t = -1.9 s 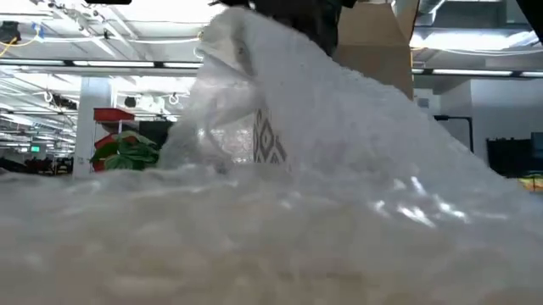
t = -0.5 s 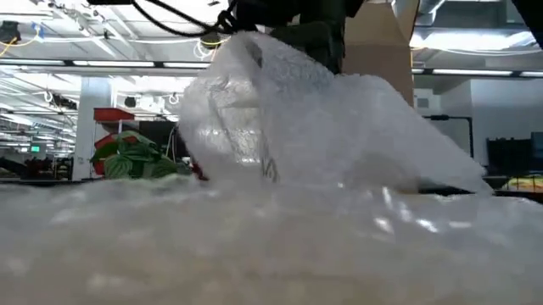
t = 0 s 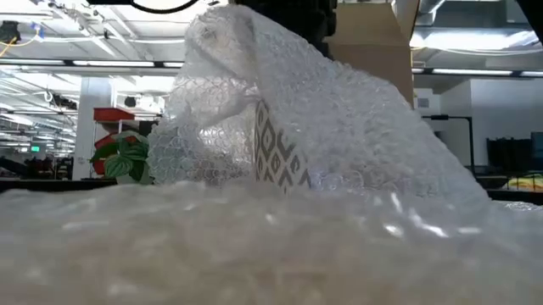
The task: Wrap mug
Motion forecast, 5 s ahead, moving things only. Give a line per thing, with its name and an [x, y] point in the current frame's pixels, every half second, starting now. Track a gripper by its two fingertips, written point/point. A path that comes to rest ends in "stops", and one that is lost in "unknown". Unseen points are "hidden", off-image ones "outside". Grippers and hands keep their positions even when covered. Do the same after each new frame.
grey patterned mug: [294, 152] [299, 152] [297, 152] [296, 152] [302, 152] [299, 152] [304, 152] [306, 151] [307, 150] [306, 150] [299, 152]
clear bubble wrap sheet: [301, 165] [305, 164] [306, 164] [307, 164] [314, 163] [313, 161] [331, 145] [335, 141] [335, 141] [333, 140] [325, 136]
right gripper: [244, 53]/[251, 56] [252, 86]/[259, 88] [262, 90]/[269, 92] [271, 95]/[279, 97] [268, 98]/[276, 100] [282, 90]/[289, 92] [294, 119]/[302, 120] [296, 127]/[303, 127] [295, 128]/[303, 128] [295, 125]/[303, 125] [296, 108]/[304, 108]

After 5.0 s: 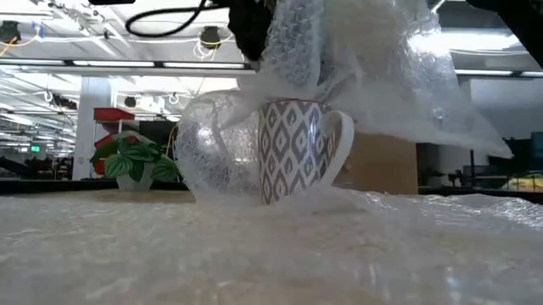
grey patterned mug: [299, 152] [296, 152] [286, 151] [294, 152] [297, 152] [300, 152] [303, 152] [299, 152] [296, 152] [294, 152] [290, 152]
clear bubble wrap sheet: [325, 136] [322, 136] [314, 130] [323, 136] [327, 136] [330, 137] [333, 137] [322, 141] [317, 143] [318, 143] [312, 143]
right gripper: [296, 108]/[304, 108] [286, 114]/[294, 114] [276, 132]/[283, 132] [291, 101]/[299, 101] [295, 110]/[303, 110] [300, 118]/[307, 118] [304, 127]/[311, 127] [293, 120]/[301, 120] [287, 124]/[295, 124] [286, 138]/[294, 138] [283, 114]/[291, 114]

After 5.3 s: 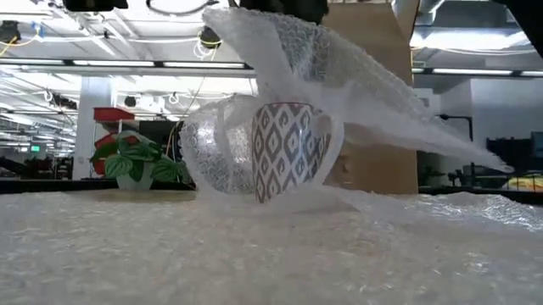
clear bubble wrap sheet: [310, 142] [314, 141] [322, 147] [305, 144] [307, 145] [310, 145] [308, 146] [305, 147] [311, 148] [317, 149] [320, 148]
right gripper: [288, 100]/[296, 100] [287, 129]/[294, 129] [292, 137]/[300, 137] [281, 116]/[288, 116] [285, 103]/[292, 103] [286, 109]/[294, 109] [287, 113]/[294, 113] [288, 97]/[295, 97] [292, 102]/[300, 102] [293, 112]/[301, 112] [287, 121]/[295, 121]

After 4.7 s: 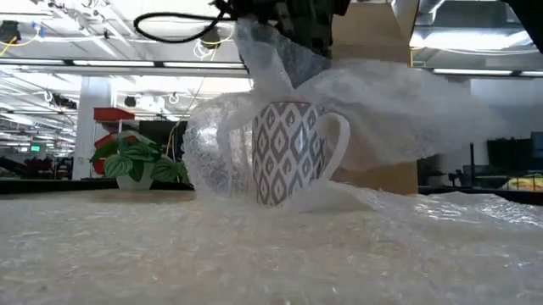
grey patterned mug: [293, 153] [297, 148] [294, 153] [294, 154] [293, 154] [292, 154] [291, 153] [262, 139] [172, 140] [153, 150] [152, 149]
clear bubble wrap sheet: [318, 150] [321, 147] [316, 152] [316, 152] [316, 150] [316, 145] [316, 141] [275, 140] [180, 147] [161, 152] [169, 151]
left gripper: outside outside outside outside [166, 51]/[172, 48] [219, 90]/[228, 86] [271, 129]/[284, 125] [238, 114]/[246, 111] [168, 114]/[174, 112] [157, 124]/[163, 122] [155, 124]/[162, 122]
right gripper: [291, 113]/[299, 113] [284, 127]/[292, 127] [292, 96]/[300, 95] [314, 58]/[320, 56] outside outside outside outside outside [349, 94]/[368, 116] [321, 190]/[353, 193]

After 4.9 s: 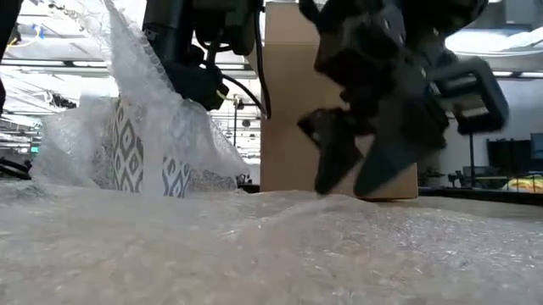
grey patterned mug: [152, 149] [152, 149] [152, 149] [153, 149] [156, 149] [157, 148] [158, 148] [159, 149] [163, 150] [169, 150] [175, 151]
clear bubble wrap sheet: [161, 152] [199, 147] [174, 149] [165, 151] [165, 152] [165, 152] [171, 150] [182, 137] [193, 130] [204, 132] [213, 133]
left gripper: [155, 124]/[162, 122] [155, 124]/[162, 122] [155, 124]/[162, 122] [156, 124]/[163, 122] [159, 123]/[165, 121] [160, 122]/[167, 120] [161, 122]/[168, 120] [162, 122]/[168, 120] [165, 113]/[175, 111] [171, 98]/[184, 95] [176, 86]/[192, 83]
right gripper: [321, 194]/[359, 197] [322, 175]/[328, 180] [317, 163]/[338, 161] [320, 178]/[348, 180] [324, 196]/[353, 205] [323, 203]/[353, 213] [318, 196]/[335, 203] [293, 142]/[299, 146] [282, 107]/[288, 111] [289, 104]/[295, 109] [289, 97]/[296, 102]

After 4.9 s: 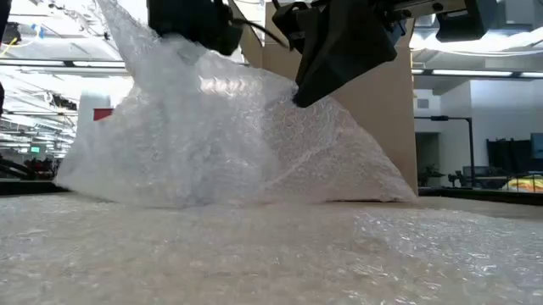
grey patterned mug: [174, 151] [180, 152] [186, 152] [187, 152] [187, 151] [187, 152] [187, 152] [191, 151] stops
clear bubble wrap sheet: [213, 134] [211, 127] [208, 121] [209, 122] [211, 125] [214, 127] [216, 129] stops
left gripper: [176, 86]/[192, 83] outside outside outside [151, 55]/[179, 25] [160, 53]/[182, 36] outside [191, 0]/[224, 4] [196, 31]/[213, 30] [188, 83]/[195, 78] [172, 110]/[180, 107]
right gripper: [294, 102]/[301, 107] [267, 79]/[273, 83] [240, 55]/[245, 60] [228, 63]/[233, 66] [220, 77]/[226, 80] [225, 86]/[231, 88] [227, 91]/[233, 94] [230, 98]/[236, 101] [236, 104]/[242, 106] [241, 105]/[247, 108] [243, 103]/[249, 106]

